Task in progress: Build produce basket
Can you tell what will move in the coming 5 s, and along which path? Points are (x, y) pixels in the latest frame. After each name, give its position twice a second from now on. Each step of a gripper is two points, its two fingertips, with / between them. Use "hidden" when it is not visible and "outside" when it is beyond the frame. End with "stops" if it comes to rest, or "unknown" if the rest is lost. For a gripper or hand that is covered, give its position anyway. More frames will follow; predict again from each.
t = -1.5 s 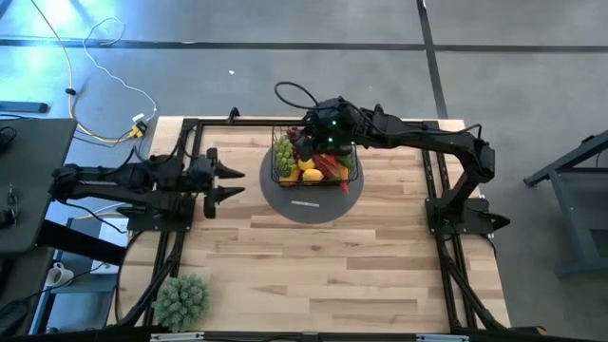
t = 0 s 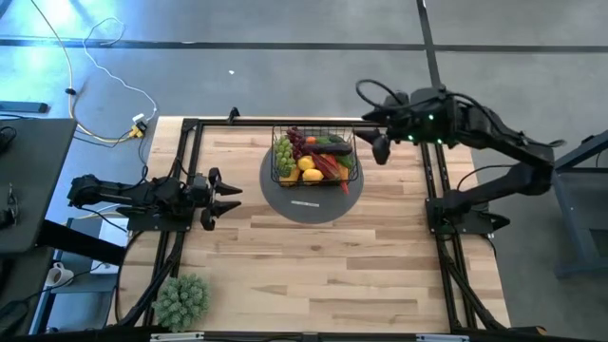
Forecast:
robot's right gripper: (354, 130)/(360, 118) (368, 156)/(373, 146) (376, 170)/(379, 161) (385, 176)/(386, 167) (382, 182)/(384, 173) stops

